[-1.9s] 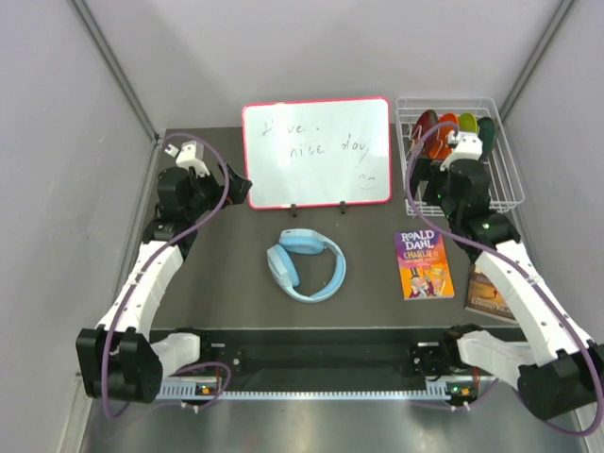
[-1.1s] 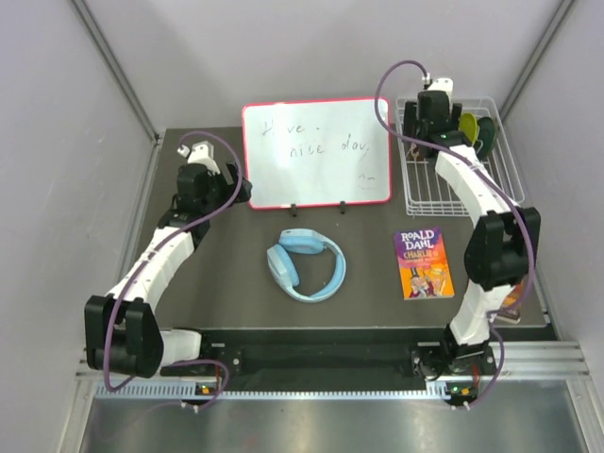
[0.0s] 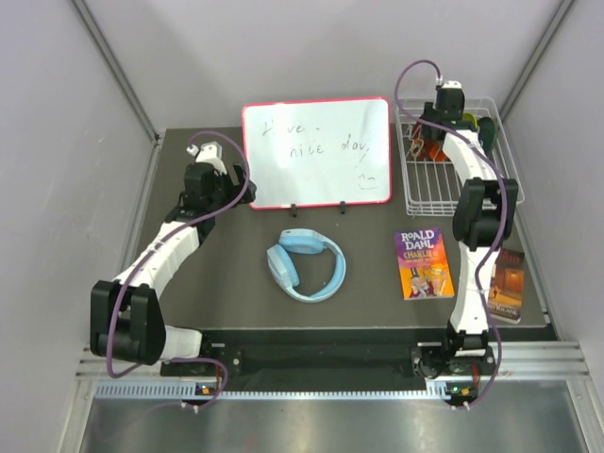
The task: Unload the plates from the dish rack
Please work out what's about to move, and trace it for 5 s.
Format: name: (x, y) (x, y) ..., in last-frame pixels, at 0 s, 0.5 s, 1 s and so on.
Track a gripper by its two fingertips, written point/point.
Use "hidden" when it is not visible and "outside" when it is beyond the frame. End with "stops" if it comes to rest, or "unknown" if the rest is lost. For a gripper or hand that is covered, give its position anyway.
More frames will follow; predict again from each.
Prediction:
red floral plate: (424, 133) (424, 133) hidden (428, 136) (383, 182) (358, 201) (350, 208) (346, 211) (340, 217) (309, 218) (233, 206)
robot's left gripper: (227, 192)/(254, 187) (226, 193)/(253, 188) (228, 192)/(255, 188) (249, 186)/(273, 185) (304, 202)/(319, 204) (316, 205)/(331, 208) (323, 204)/(332, 206) (325, 202)/(325, 202) (318, 206)/(318, 206) (288, 210)/(288, 210) (212, 209)/(212, 209)
robot's right gripper: (426, 133)/(438, 134) (432, 135)/(433, 135) (438, 127)/(440, 127) (453, 121)/(455, 122) (393, 190)/(394, 190) (371, 205)/(372, 206) (361, 214)/(362, 214) (359, 212)/(360, 212) (355, 216)/(363, 217) (362, 209)/(375, 211) (369, 210)/(385, 210)

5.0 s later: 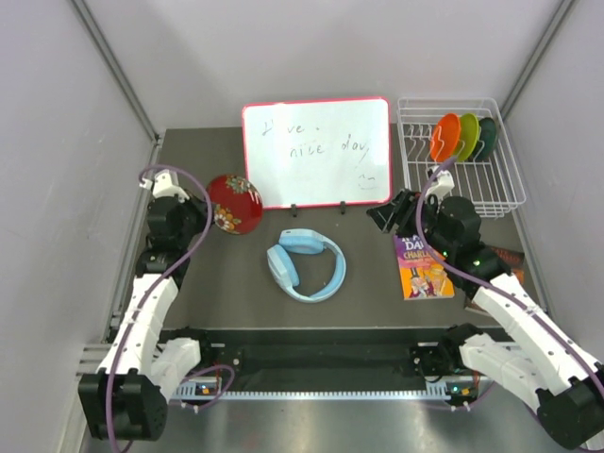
red floral plate: (233, 204) (223, 237) (218, 247) (219, 252) stops
orange plate: (444, 137) (444, 137) (444, 137) (444, 137) (444, 137) (444, 137) (444, 137) hidden (414, 152) (370, 203) (343, 226)
robot's left gripper: (212, 206)/(212, 206) (201, 245)/(201, 245) (198, 256)/(199, 254) (189, 268)/(201, 253) (188, 270)/(204, 251) (219, 225)/(239, 215) (230, 220)/(248, 213) (229, 223)/(251, 215) (240, 211)/(261, 208) (290, 222)/(309, 224) (310, 219)/(326, 222)
robot's right gripper: (369, 210)/(385, 210) (375, 208)/(393, 208) (385, 201)/(409, 203) (401, 178)/(428, 182) (424, 153)/(452, 159) (440, 131)/(461, 134) (450, 139)/(451, 139) (456, 130)/(457, 130) (441, 142)/(442, 142) (375, 221)/(375, 221) (355, 231)/(355, 231)

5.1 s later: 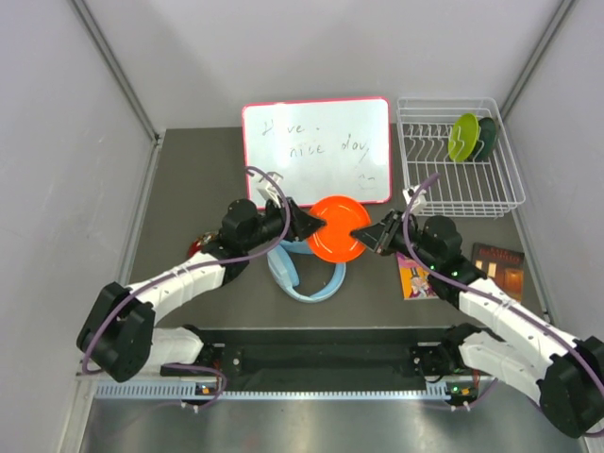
orange plate: (339, 228) (312, 216) (219, 219) (212, 244) (210, 254) (216, 256) stops
robot's left gripper: (316, 219)/(324, 221) (290, 209)/(290, 209) (200, 223)/(200, 223) (195, 251)/(195, 250) (192, 261)/(193, 260) (188, 271)/(207, 250) (204, 247)/(226, 230) (244, 223)/(265, 219) stops
robot's right gripper: (351, 232)/(352, 232) (353, 232)/(364, 232) (369, 226)/(383, 226) (375, 229)/(389, 228) (375, 229)/(390, 229) (384, 218)/(406, 218) (437, 169)/(468, 180) (457, 118)/(479, 125) (460, 129)/(481, 134) (467, 140)/(473, 141) (475, 142)/(475, 142)

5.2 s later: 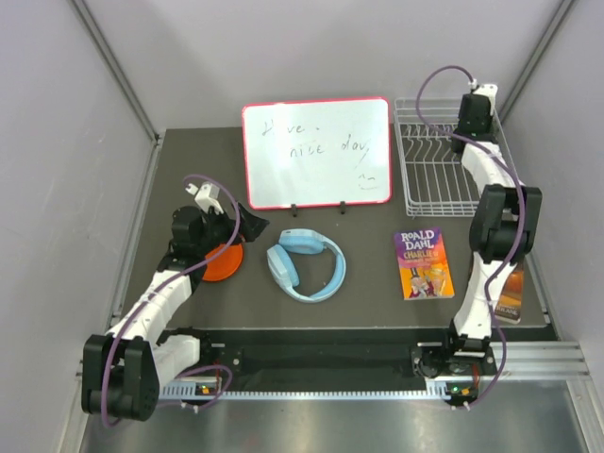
lime green plate: hidden (447, 130) (406, 180) (362, 225) (341, 229) (281, 216) (220, 225) (213, 242) (213, 250) (215, 254) (217, 254)
robot's left gripper: (246, 224)/(268, 221) (246, 223)/(268, 220) (277, 218)/(294, 220) (306, 225)/(326, 229) (322, 224)/(322, 224) (265, 208)/(265, 208) (195, 236)/(195, 236) (195, 256)/(195, 256) (192, 263)/(211, 247) (190, 265)/(215, 245) (192, 271)/(216, 251)
robot's right gripper: (479, 135)/(479, 135) (483, 124)/(483, 124) (412, 204)/(412, 204) (385, 234)/(385, 234) (366, 240)/(366, 240) (368, 231)/(385, 232) (376, 224)/(396, 224) (381, 227)/(403, 227) (381, 227)/(405, 227) (396, 204)/(425, 205) (426, 189)/(456, 195)

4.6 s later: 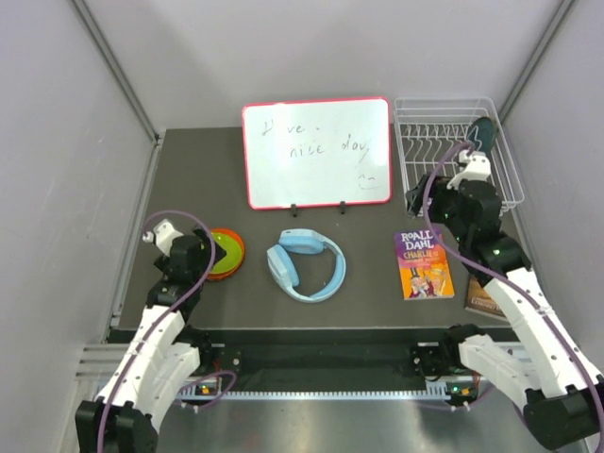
dark teal plate: (480, 139) (480, 139) (480, 139) (480, 139) (480, 139) (482, 139) (484, 138) (481, 141) (453, 154) (425, 167) (367, 213)
robot's left gripper: (190, 265)/(215, 245) (192, 274)/(216, 253) (229, 234)/(252, 223) (258, 226)/(278, 221) (258, 227)/(279, 223) (258, 229)/(279, 224) (257, 230)/(279, 225) (257, 229)/(278, 225) (256, 226)/(277, 222) (262, 222)/(282, 220) (286, 226)/(303, 228)
robot's right gripper: (409, 193)/(439, 196) (429, 189)/(458, 195) (472, 154)/(500, 165) (483, 127)/(503, 134) (484, 136)/(502, 141) (486, 145)/(494, 147) (487, 147)/(488, 148) (498, 143)/(499, 144) (512, 128)/(513, 129) (435, 180)/(437, 180) (381, 230)/(382, 230)

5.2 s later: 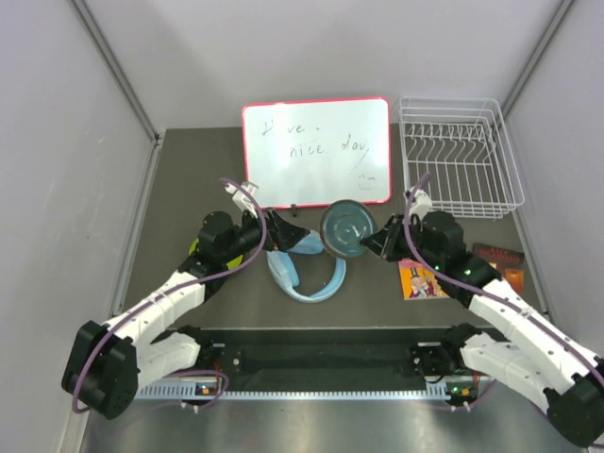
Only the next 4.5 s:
dark teal plate: (347, 228) (317, 231) (317, 229) (248, 220) (217, 242) (214, 250) (216, 253) stops
robot's left gripper: (290, 226)/(308, 229) (299, 231)/(307, 233) (300, 228)/(301, 228) (234, 224)/(237, 223) (206, 252)/(208, 250) (203, 258)/(206, 257) (198, 265)/(217, 250) (195, 267)/(217, 249) (200, 247)/(227, 232) (224, 231)/(253, 226)
robot's right gripper: (362, 240)/(364, 240) (331, 242)/(332, 242) (325, 238)/(330, 238) (345, 230)/(359, 229) (357, 235)/(372, 234) (356, 240)/(371, 240) (356, 243)/(372, 243) (358, 245)/(375, 245) (376, 245)/(400, 245) (423, 236)/(457, 246)

